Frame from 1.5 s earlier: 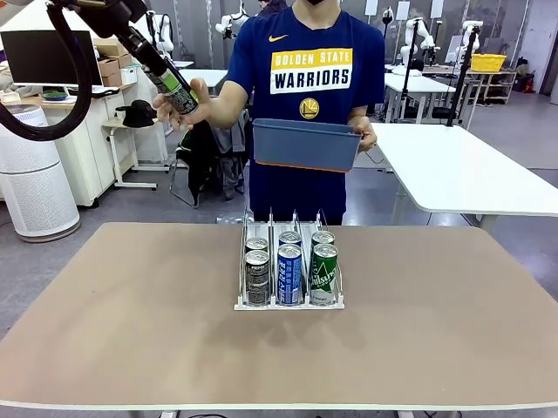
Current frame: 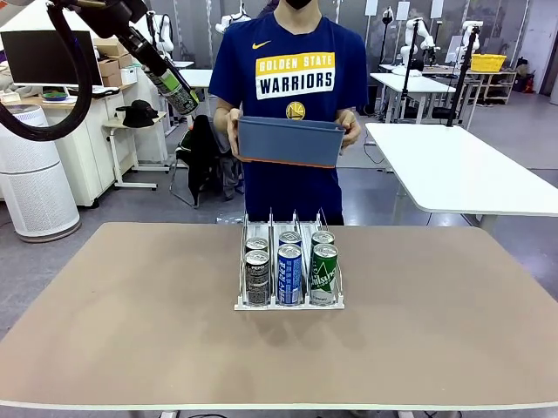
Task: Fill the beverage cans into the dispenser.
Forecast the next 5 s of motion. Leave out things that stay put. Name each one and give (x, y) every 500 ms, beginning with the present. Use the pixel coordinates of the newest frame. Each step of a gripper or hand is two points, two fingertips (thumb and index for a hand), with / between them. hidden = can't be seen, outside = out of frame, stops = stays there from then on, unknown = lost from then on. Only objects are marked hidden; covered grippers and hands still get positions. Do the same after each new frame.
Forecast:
black Pepsi can: (173, 88) (173, 88) (173, 88) (173, 88) (173, 88) (175, 99) (191, 129) (200, 143) (200, 143) (204, 161) (214, 188)
gray-blue plastic bin with orange base: (289, 142) (295, 143) (300, 143) stops
human hand on the left: (239, 113)/(235, 152) (244, 114)/(240, 152) (248, 114)/(246, 152) (251, 114)/(249, 152) stops
human hand on the right: (344, 125)/(343, 141) (349, 127)/(348, 142) (354, 128)/(354, 143) stops
robot's left gripper: (174, 87)/(165, 78) (174, 87)/(165, 78) (174, 87)/(165, 78) (174, 87)/(165, 78) (174, 87)/(165, 78) (176, 97)/(167, 90) (193, 123)/(181, 117) (208, 143)/(196, 135) (205, 139)/(192, 132) (205, 146)/(188, 140) (227, 185)/(201, 179)

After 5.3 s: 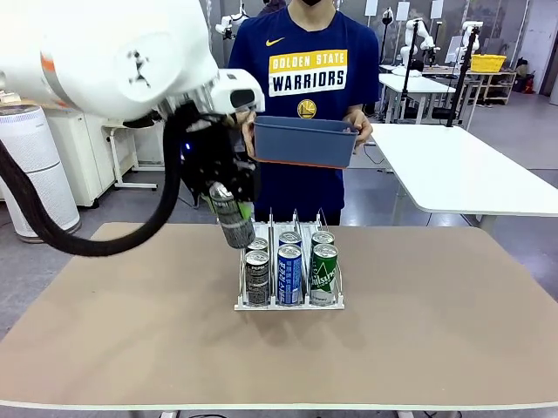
black Pepsi can: (232, 216) (244, 239) (243, 240) (247, 257) (250, 273) (251, 275) (251, 271) (254, 269) (254, 278) stops
black Pepsi can: (257, 278) (257, 278) (257, 278) (258, 277) (258, 276) (259, 272) (261, 267) stops
black Pepsi can: (257, 264) (257, 264) (257, 264) hidden hidden hidden (257, 254) stops
human hand on the left: (253, 116)/(251, 153) outside outside (264, 119)/(256, 153) (269, 123)/(255, 155) (262, 125)/(248, 157) stops
robot's left gripper: (245, 214)/(219, 208) (258, 238)/(233, 232) (257, 239)/(232, 233) (258, 256)/(235, 248) (260, 274)/(239, 265) (260, 275)/(239, 267) (261, 268)/(241, 262) (264, 268)/(244, 262) (265, 277)/(243, 271) (272, 272)/(239, 264) (269, 249)/(233, 241)

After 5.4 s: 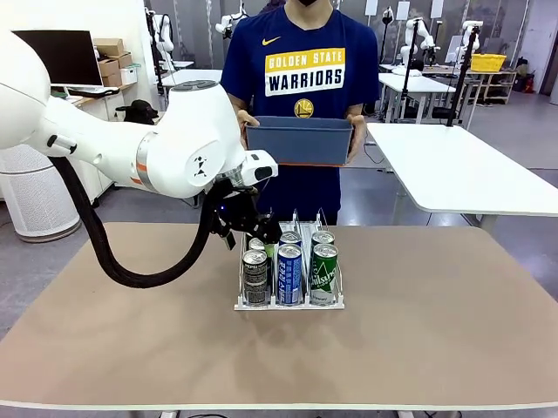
gray-blue plastic bin with orange base: (299, 141) (300, 138) (299, 135) (300, 133) (301, 129) (299, 129) (299, 124) (300, 125) stops
human hand on the left: (258, 124)/(245, 148) (256, 115)/(247, 146) (256, 113)/(246, 142) (260, 111)/(255, 130) (269, 110)/(282, 108) (270, 111)/(283, 109) (269, 106)/(282, 106) (267, 106)/(280, 105) (266, 105)/(279, 103) (268, 102)/(282, 100) (269, 101)/(284, 99)
human hand on the right: (349, 118)/(350, 153) (343, 118)/(350, 152) (342, 116)/(350, 150) (343, 113)/(350, 147) (344, 110)/(351, 143) (343, 108)/(350, 142) (345, 106)/(350, 137) (345, 107)/(351, 138) (345, 106)/(352, 138) stops
robot's left gripper: (270, 255)/(235, 247) (271, 253)/(236, 246) (272, 253)/(237, 245) (257, 213)/(235, 211) (190, 143)/(183, 138) (199, 130)/(186, 118) (197, 120)/(184, 108) (192, 97)/(176, 83) (194, 88)/(178, 73) (201, 87)/(183, 74) (201, 87)/(183, 75)

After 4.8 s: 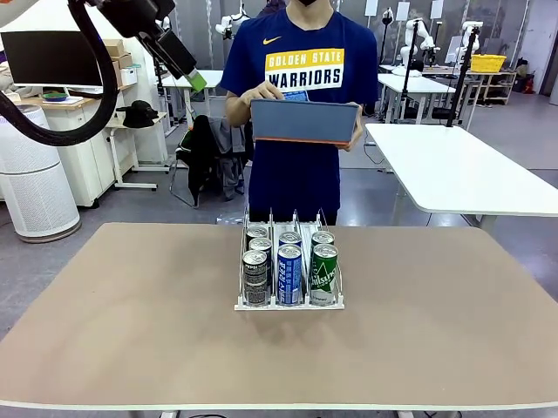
blue and white Pocari Sweat can: (284, 103) (286, 102) (287, 102) (287, 110) (283, 110) (259, 83) (225, 90) (207, 112) (207, 116) (206, 119) (202, 121)
gray-blue plastic bin with orange base: (303, 122) (305, 126) (307, 130) (306, 133) (305, 135) (308, 134) (309, 131) (310, 130) (310, 132) (310, 134) (314, 137)
human hand on the left: (269, 100)/(284, 98) (270, 101)/(285, 99) (271, 102)/(286, 100) (272, 108)/(287, 107) (269, 105)/(283, 106) (252, 84)/(254, 86) (233, 95)/(218, 99) (220, 113)/(200, 124) (222, 116)/(200, 128) (223, 119)/(199, 132) (221, 122)/(195, 134)
human hand on the right: (350, 104)/(354, 137) (349, 107)/(356, 140) (349, 110)/(359, 143) (348, 111)/(358, 144) (348, 114)/(358, 145) (350, 114)/(360, 146) (351, 111)/(361, 144) (351, 109)/(361, 142) (350, 109)/(361, 143) (351, 111)/(361, 145) (355, 115)/(366, 148)

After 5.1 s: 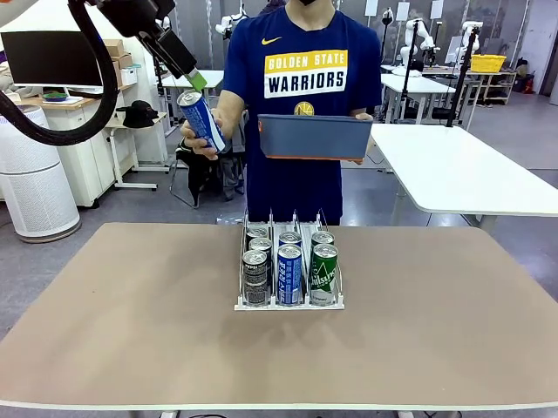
robot's left gripper: (201, 87)/(183, 75) (201, 87)/(183, 75) (199, 91)/(181, 77) (198, 96)/(182, 82) (197, 95)/(181, 80) (196, 98)/(181, 82) (195, 102)/(181, 85) (196, 106)/(182, 89) (200, 110)/(186, 93) (203, 116)/(189, 100) (204, 117)/(190, 102)

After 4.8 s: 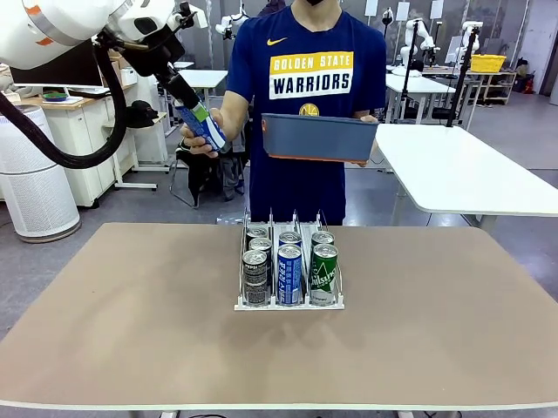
gray-blue plastic bin with orange base: (319, 138) (320, 141) (320, 142) (321, 141) (319, 139) (319, 139) (319, 140) (317, 139) (312, 138) (307, 138) (297, 136)
human hand on the left: (215, 113)/(194, 136) (215, 113)/(194, 136) (215, 113)/(194, 136) (215, 112)/(194, 137) (214, 112)/(193, 137) (211, 112)/(191, 138) (212, 112)/(191, 138) (212, 112)/(190, 139) (214, 111)/(186, 143) (215, 111)/(182, 148) (207, 106)/(177, 143)
human hand on the right: (361, 118)/(371, 152) (363, 120)/(373, 154) (363, 121)/(374, 155) (363, 121)/(374, 155) (362, 119)/(373, 153) (362, 118)/(371, 153) (361, 119)/(371, 153) (359, 118)/(370, 153) (354, 117)/(365, 151) (350, 117)/(361, 150) (339, 116)/(350, 149)
robot's left gripper: (203, 118)/(189, 103) (205, 118)/(191, 103) (206, 122)/(191, 107) (206, 123)/(196, 112) stops

